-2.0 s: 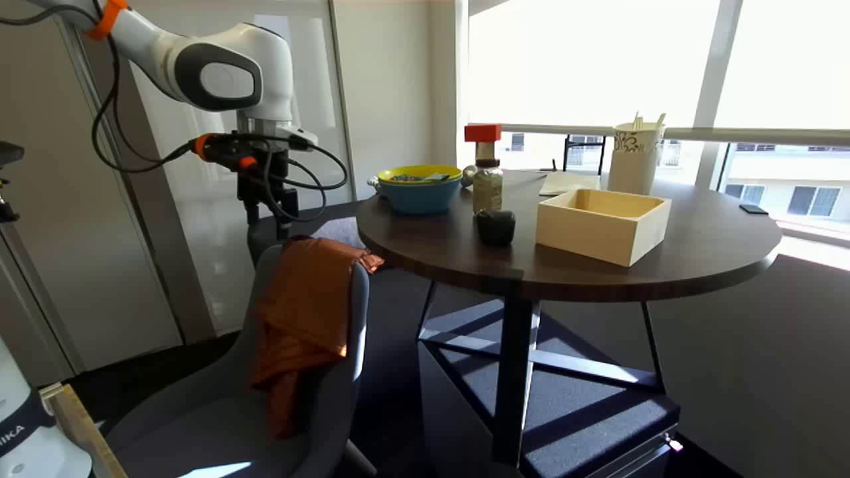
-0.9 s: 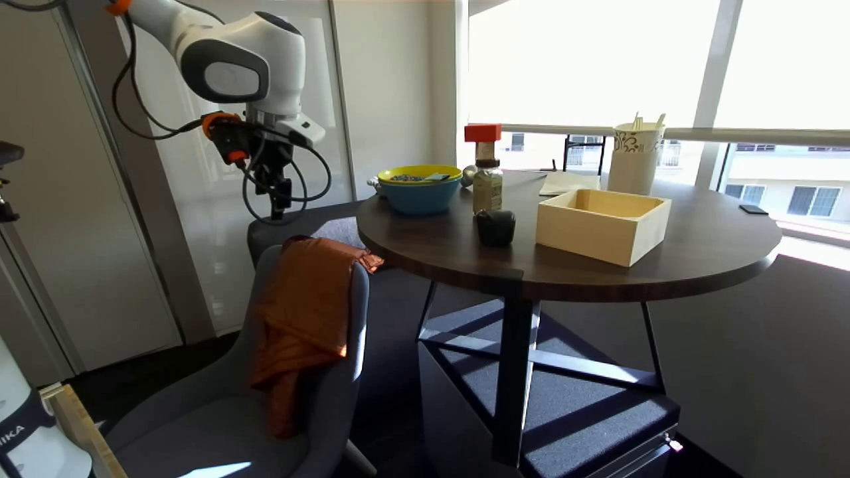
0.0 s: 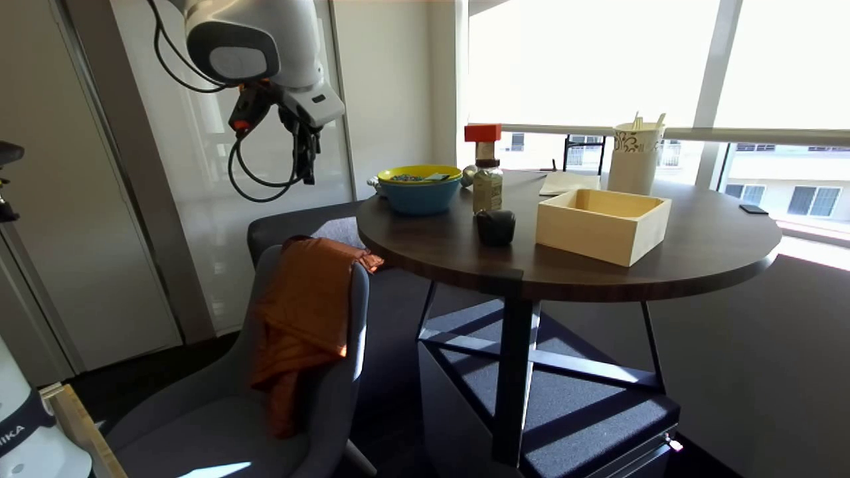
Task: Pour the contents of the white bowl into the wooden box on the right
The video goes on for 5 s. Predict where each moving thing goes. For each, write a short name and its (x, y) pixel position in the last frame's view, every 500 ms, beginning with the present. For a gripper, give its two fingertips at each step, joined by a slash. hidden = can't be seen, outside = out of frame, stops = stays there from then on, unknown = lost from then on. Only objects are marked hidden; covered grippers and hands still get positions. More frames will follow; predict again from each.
white bowl with patterned rim: (390, 187) (390, 187) (390, 187) (390, 187) (390, 187) (390, 187) (390, 187) (390, 187) (390, 187) (385, 179) (370, 147)
gripper: (309, 183)/(315, 155) (324, 177)/(335, 149) (345, 188)/(361, 162) (361, 188)/(372, 171) (368, 183)/(378, 165) (376, 184)/(382, 174) (373, 189)/(384, 171) (378, 191)/(386, 179) (384, 188)/(386, 185) (373, 181)/(374, 179) (345, 154)/(346, 153)

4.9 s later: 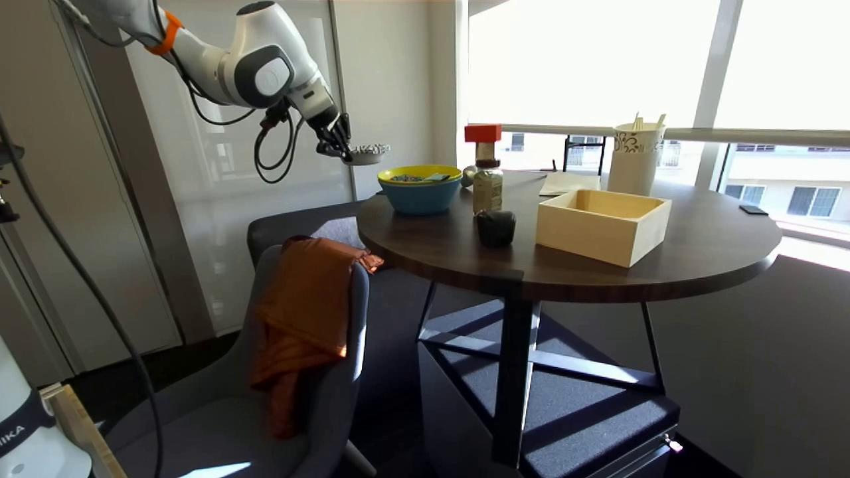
white bowl with patterned rim: (365, 154) (403, 104) (445, 74) (493, 74) (530, 66) (564, 55) (612, 72) (620, 88) (628, 127) (654, 135) (685, 113)
gripper: (349, 160)/(350, 158) (361, 104)/(362, 102) (424, 81)/(426, 79) (462, 83)/(464, 80) (462, 84)/(465, 82) (511, 71)/(513, 67) (572, 90)/(574, 86) (578, 106)/(580, 104) (589, 139)/(591, 137) (615, 148)/(617, 146) (651, 128)/(652, 126)

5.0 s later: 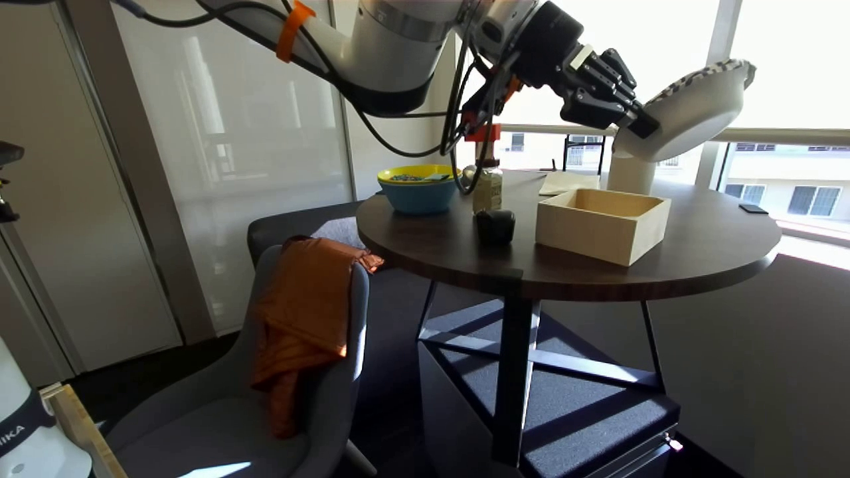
white bowl with patterned rim: (685, 113) (681, 113) (668, 118) (656, 126) (654, 128) (652, 122) (652, 110) (653, 96) (655, 85) (651, 89) (651, 103)
gripper: (651, 128)/(652, 126) (662, 116)/(662, 114) (650, 128)/(649, 127) (643, 130)/(643, 129) (637, 134)/(636, 133) (635, 125)/(635, 124) (637, 111)/(637, 111) (638, 93)/(637, 93) (644, 75)/(643, 76) (640, 75)/(638, 76) (646, 103)/(645, 102)

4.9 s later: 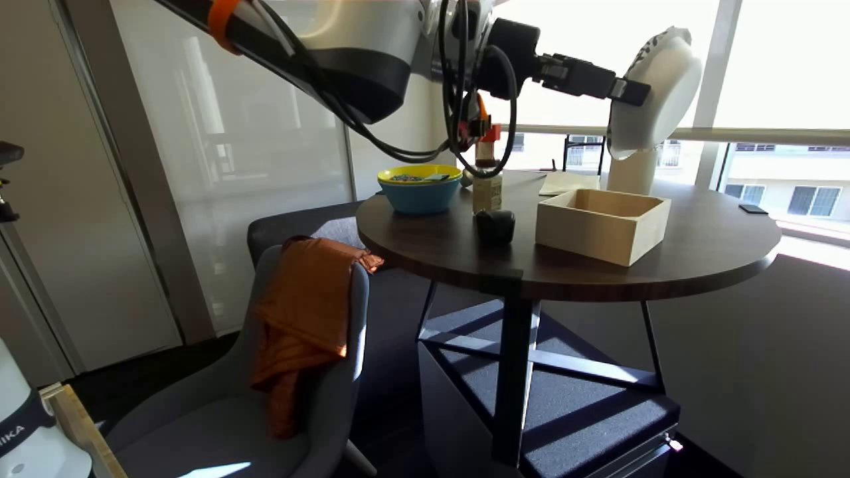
white bowl with patterned rim: (653, 94) (640, 125) (564, 147) (595, 98) (588, 56) (506, 29) (405, 44) (376, 62) (371, 88) (367, 114) (381, 128)
gripper: (642, 95)/(640, 95) (623, 139)/(623, 137) (547, 161)/(547, 159) (556, 114)/(558, 112) (558, 71)/(560, 68) (491, 39)/(492, 37) (401, 49)/(401, 47) (375, 62)/(375, 61) (376, 80)/(376, 79) (356, 113)/(356, 112) (378, 134)/(378, 133)

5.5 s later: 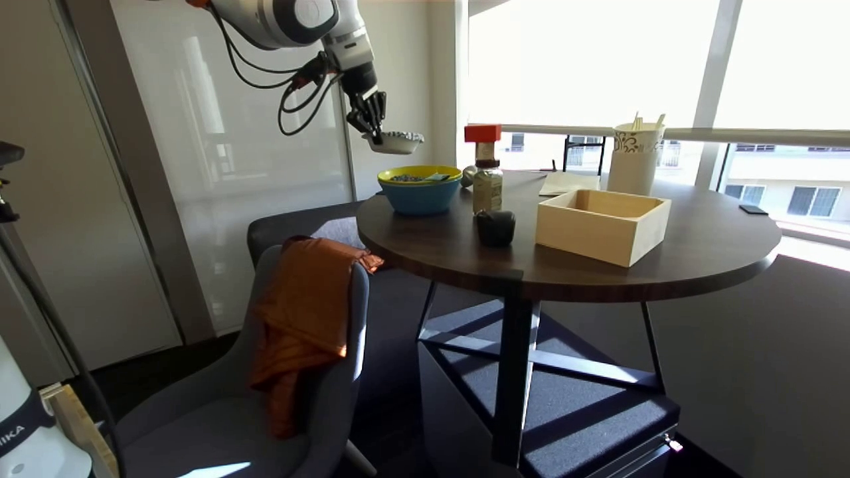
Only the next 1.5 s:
white bowl with patterned rim: (393, 142) (410, 157) hidden hidden
gripper: (379, 143)/(380, 142) (395, 167)/(396, 165) (391, 178)/(399, 170) (374, 128)/(387, 107)

